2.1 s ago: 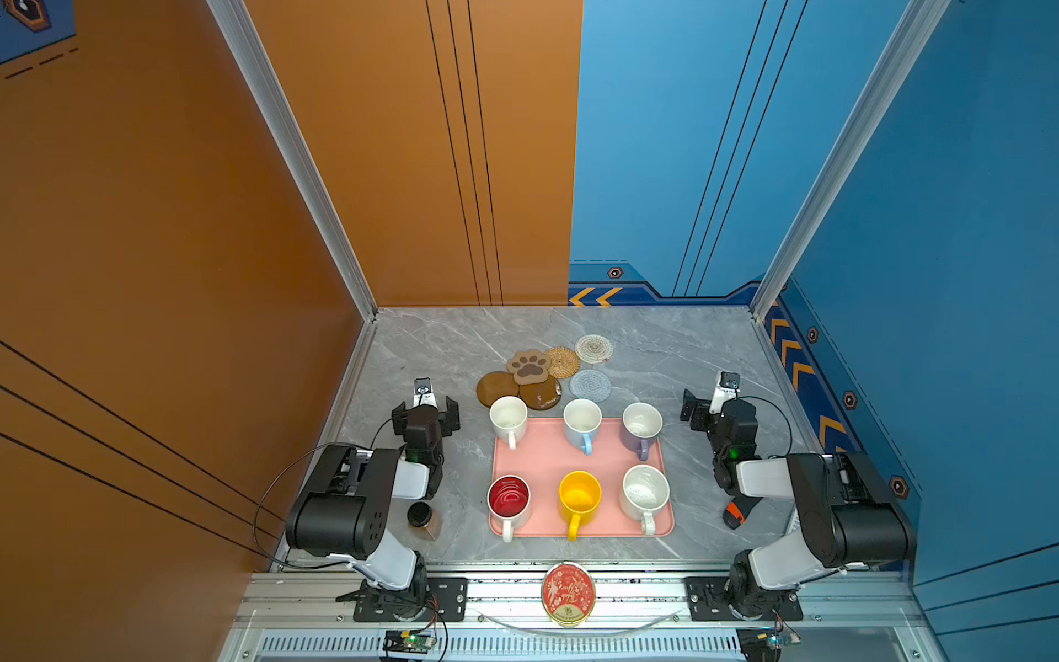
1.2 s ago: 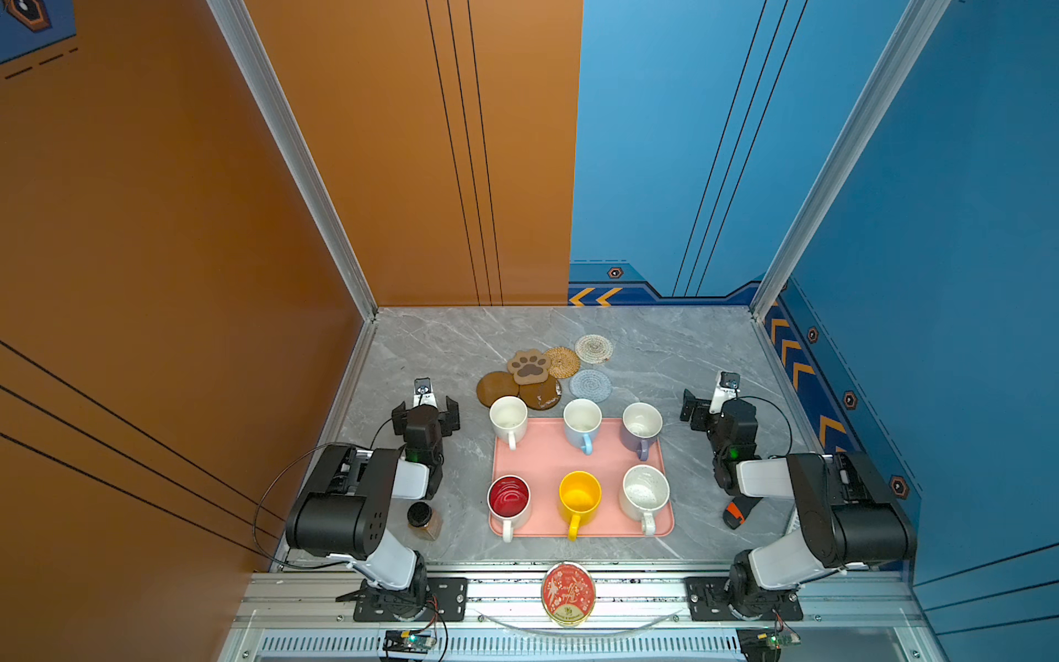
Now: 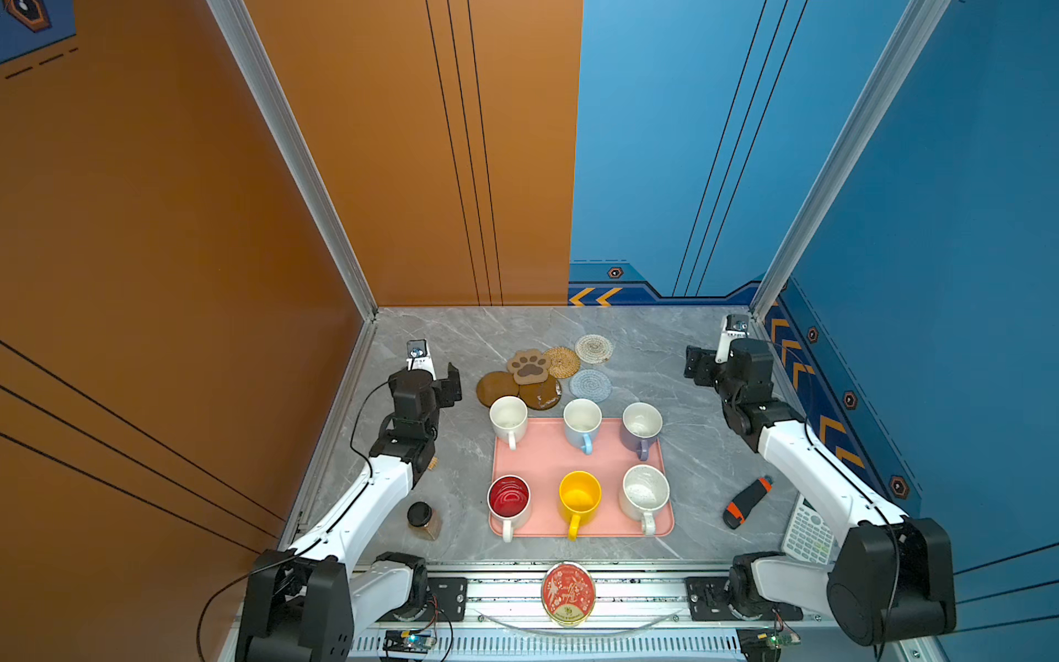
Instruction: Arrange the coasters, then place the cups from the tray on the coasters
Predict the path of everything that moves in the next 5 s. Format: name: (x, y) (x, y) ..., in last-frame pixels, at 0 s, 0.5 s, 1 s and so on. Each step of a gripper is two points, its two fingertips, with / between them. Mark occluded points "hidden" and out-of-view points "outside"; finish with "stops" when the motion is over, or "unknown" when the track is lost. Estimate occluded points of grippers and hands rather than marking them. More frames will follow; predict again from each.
white woven coaster: (594, 348) (594, 348) (594, 348) (594, 348) (594, 349) (609, 355) (632, 365) (650, 375) (661, 379) stops
robot's left gripper: (412, 369)/(451, 366) (464, 372)/(492, 368) (478, 369)/(504, 363) (480, 369)/(504, 363) (477, 367)/(502, 361) (475, 367)/(501, 361) (474, 371)/(500, 365) (476, 374)/(502, 369) (475, 378)/(502, 373) (467, 373)/(497, 370) (475, 362)/(508, 368)
robot's right gripper: (689, 349)/(729, 352) (618, 331)/(630, 330) (591, 346)/(598, 346) (590, 347)/(599, 349) (590, 348)/(600, 351) (605, 353)/(616, 356) (630, 364)/(642, 367) (653, 377)/(665, 379) (660, 380)/(673, 382) (660, 373)/(673, 377) (652, 332)/(672, 338)

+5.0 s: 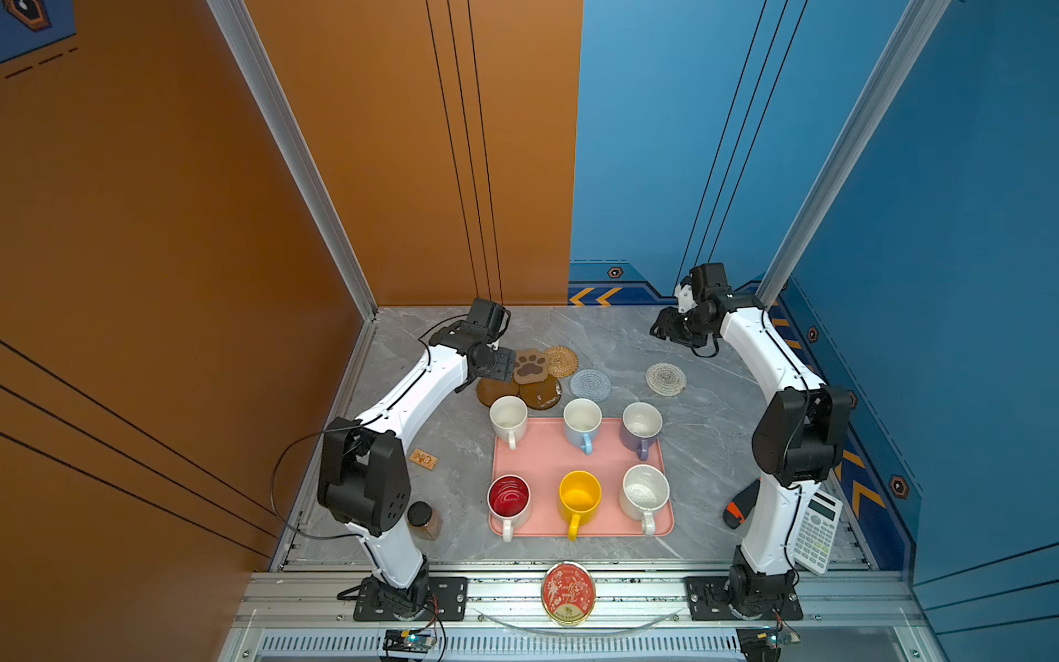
round brown wooden coaster: (498, 389) (498, 389) (498, 389) (498, 389) (497, 388) (492, 385) (483, 377) (473, 368) stops
robot's left gripper: (475, 362)/(508, 368) (486, 365)/(515, 376) (494, 372)/(521, 386) (494, 379)/(520, 393) (490, 388)/(516, 402) (481, 384)/(507, 395) (470, 379)/(497, 389) (453, 379)/(480, 386) (463, 369)/(491, 375) (480, 341)/(507, 347) (472, 352)/(499, 357)
robot's right gripper: (653, 332)/(672, 338) (631, 335)/(653, 344) (631, 347)/(651, 358) (629, 345)/(648, 356) (629, 345)/(648, 357) (628, 344)/(647, 356) (627, 344)/(646, 356) (621, 343)/(640, 355) (615, 339)/(634, 351) stops

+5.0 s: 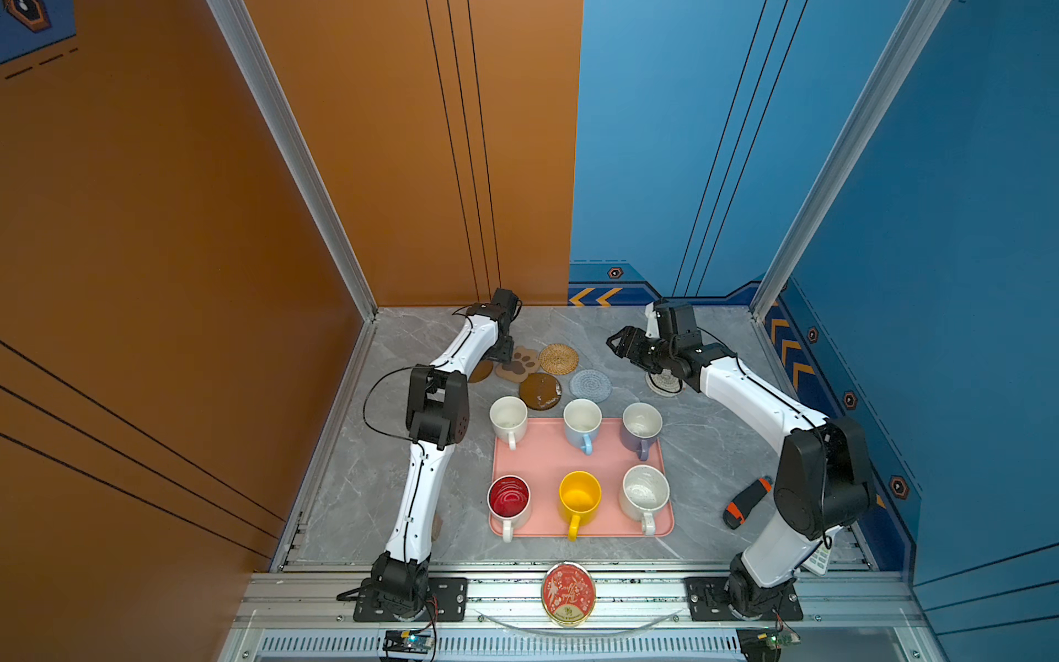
paw-shaped cork coaster: (518, 362) (518, 362) (518, 362) (518, 362) (518, 363) (517, 364) (510, 364) (502, 365) stops
round brown wooden coaster: (472, 366) (465, 367) (453, 369) stops
robot's left gripper: (472, 352)/(499, 357) (461, 356)/(487, 361) (447, 360)/(474, 364) (473, 343)/(501, 349) (514, 339)/(542, 346) (518, 351)/(544, 359) (509, 358)/(533, 365) (492, 368)/(516, 372) (489, 372)/(514, 375) (492, 349)/(509, 349) (494, 362)/(501, 362)

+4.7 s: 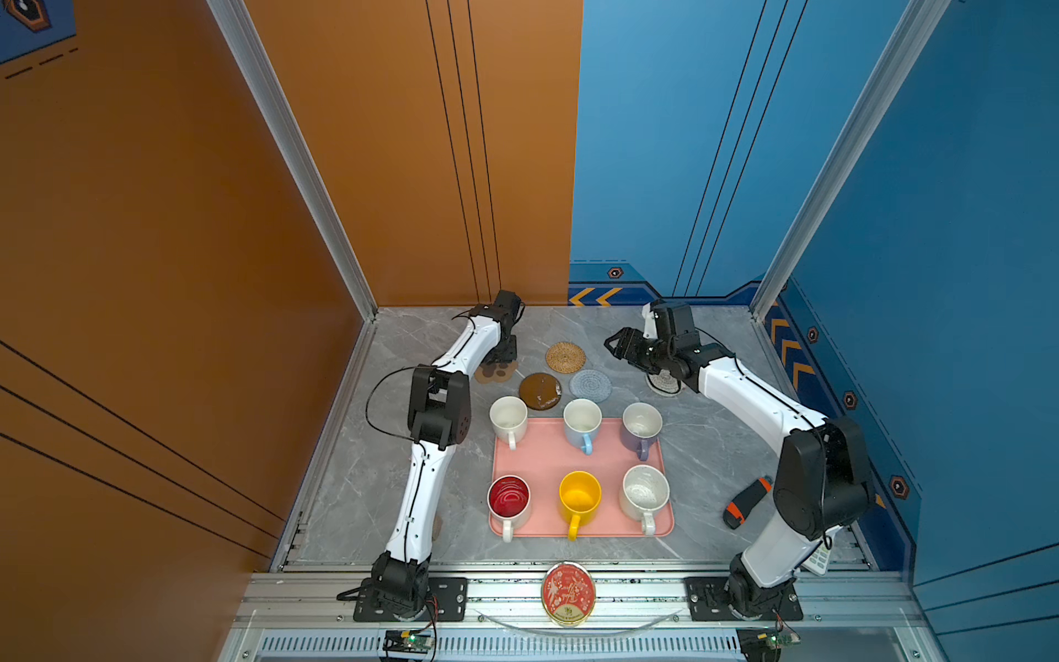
light blue coaster: (591, 386) (591, 386) (591, 386) (591, 386) (592, 385) (603, 382) (622, 377) (635, 376) stops
robot's left gripper: (490, 359)/(503, 359) (496, 366)/(499, 366) (497, 371)/(499, 371) (498, 371)/(503, 371) (508, 361)/(514, 361) (540, 367)/(545, 367) (544, 373)/(547, 373) (543, 377)/(545, 378) (544, 384)/(545, 385) (544, 392)/(559, 396) (542, 393)/(561, 399)
robot's right gripper: (608, 343)/(627, 353) (603, 341)/(621, 350) (591, 344)/(605, 348) (591, 365)/(592, 365) (594, 381)/(594, 381) (607, 380)/(607, 380) (627, 375)/(627, 375) (638, 375)/(638, 375) (643, 373)/(644, 373) (630, 366)/(630, 367) (629, 365)/(630, 366)

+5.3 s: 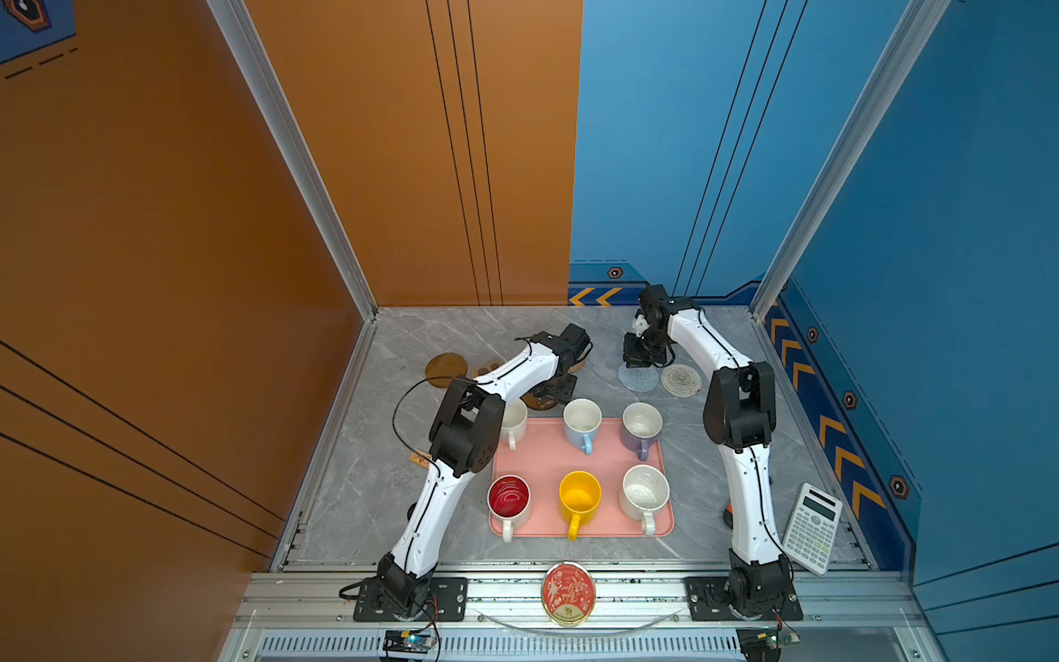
tan rattan coaster: (566, 357) (566, 357) (566, 357) (564, 357) (561, 356) (570, 362) (587, 371) stops
robot's left gripper: (542, 393)/(562, 400) (538, 391)/(555, 397) (535, 379)/(551, 383) (541, 365)/(558, 369) (534, 348)/(552, 352) (525, 366)/(542, 369) (503, 374)/(519, 376) (498, 376)/(513, 377) (503, 376)/(513, 377) (506, 383)/(520, 383) (513, 378)/(527, 377)
robot's right gripper: (629, 365)/(629, 366) (623, 366)/(624, 366) (593, 353)/(595, 354) (573, 360)/(576, 361) (562, 356)/(564, 357) (577, 365)/(578, 365) (592, 375)/(592, 375) (594, 378)/(594, 378) (586, 352)/(592, 353) (587, 353)/(593, 354) (589, 362)/(594, 362)

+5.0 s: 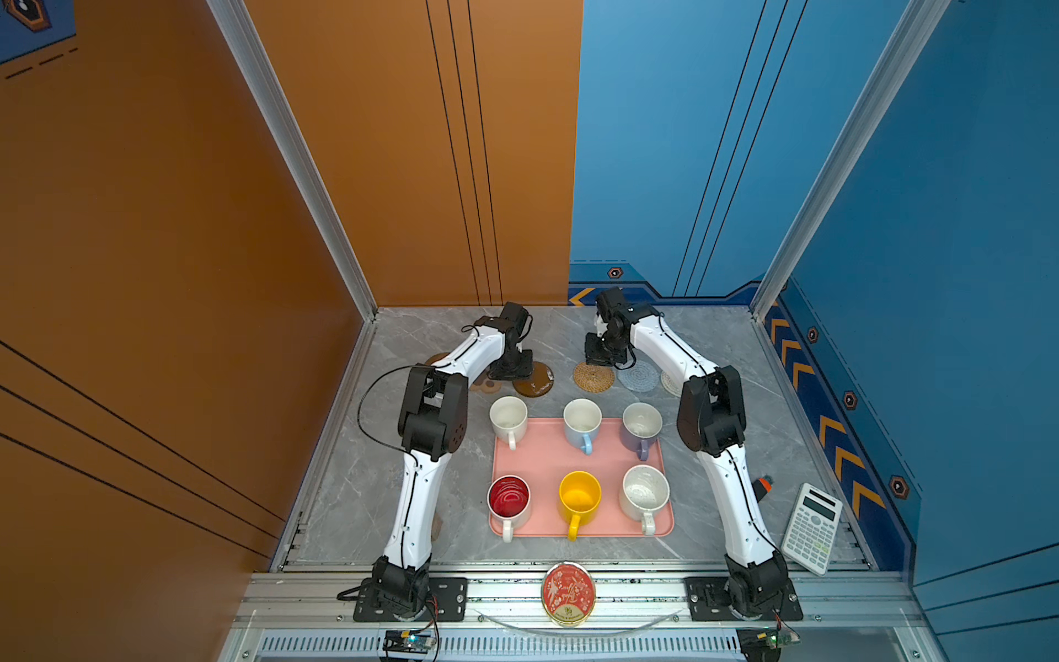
robot's left gripper: (513, 378)/(527, 377) (522, 376)/(535, 375) (526, 374)/(540, 372) (522, 362)/(537, 360) (461, 352)/(478, 348) (428, 358)/(448, 351) (416, 365)/(436, 358) (421, 367)/(441, 358) (425, 367)/(444, 358) (433, 367)/(452, 359) (434, 371)/(454, 363)
robot's right gripper: (589, 362)/(594, 362) (589, 364)/(594, 365) (590, 365)/(595, 366) (594, 359)/(599, 360) (598, 368)/(603, 369) (599, 381)/(605, 383) stops

